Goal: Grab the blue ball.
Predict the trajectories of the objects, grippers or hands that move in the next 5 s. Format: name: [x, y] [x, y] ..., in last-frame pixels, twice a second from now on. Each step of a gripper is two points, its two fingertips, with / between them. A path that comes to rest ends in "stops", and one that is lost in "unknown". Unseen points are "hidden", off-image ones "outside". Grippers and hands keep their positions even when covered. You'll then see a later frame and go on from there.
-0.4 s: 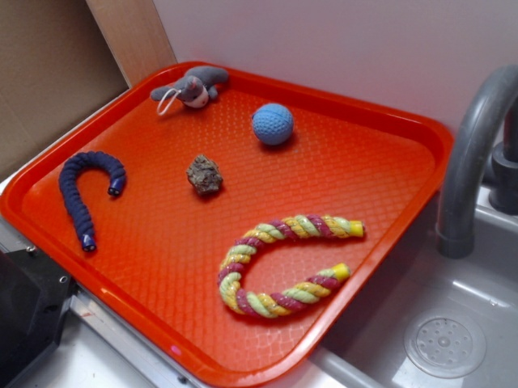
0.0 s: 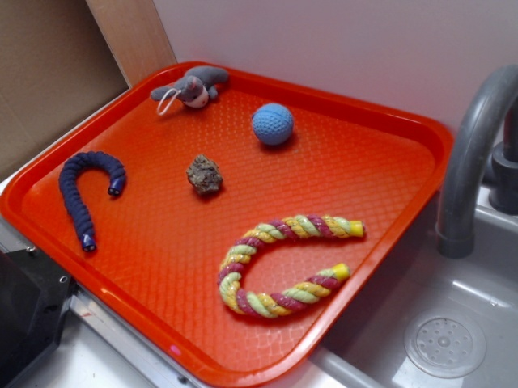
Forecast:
blue ball: [273, 124] [273, 124] [273, 124] [273, 124] [273, 124] [273, 124] [273, 124] [275, 124] [229, 97] [172, 63] [138, 42]
robot's right gripper: outside [77, 33]/[116, 61] [214, 79]/[245, 106] [254, 78]/[283, 105] [223, 48]/[258, 71] [223, 45]/[259, 68] [237, 67]/[270, 93] [264, 102]/[293, 133] [260, 112]/[287, 137] [218, 87]/[243, 102] [91, 9]/[118, 8]

